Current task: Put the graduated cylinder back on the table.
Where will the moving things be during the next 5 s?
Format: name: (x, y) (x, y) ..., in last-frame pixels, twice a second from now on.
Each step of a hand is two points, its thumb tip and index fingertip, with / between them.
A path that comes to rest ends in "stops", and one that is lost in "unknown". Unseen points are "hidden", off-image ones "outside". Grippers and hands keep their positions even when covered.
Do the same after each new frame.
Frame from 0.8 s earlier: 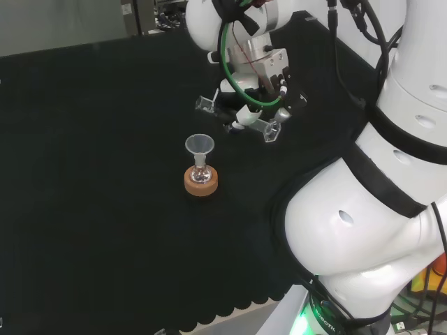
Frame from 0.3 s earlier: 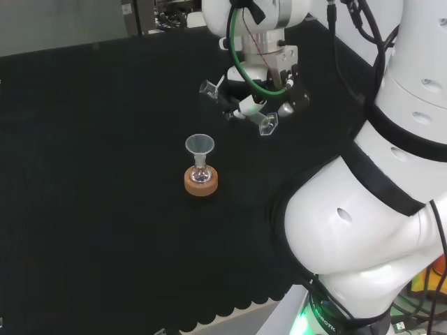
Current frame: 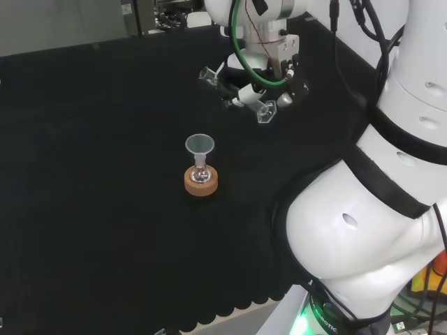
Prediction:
clear glass graduated cylinder: (236, 94) (228, 100) (219, 91) (215, 89) (212, 91) (212, 95) stops
five-fingered robot hand: (226, 103)/(218, 87) (217, 107)/(212, 91) (209, 98)/(205, 84) (205, 94)/(202, 81) (201, 94)/(200, 82) (202, 98)/(200, 86) (203, 102)/(200, 90) (204, 103)/(199, 91) (205, 103)/(197, 91) (206, 99)/(197, 80) (207, 94)/(201, 67)

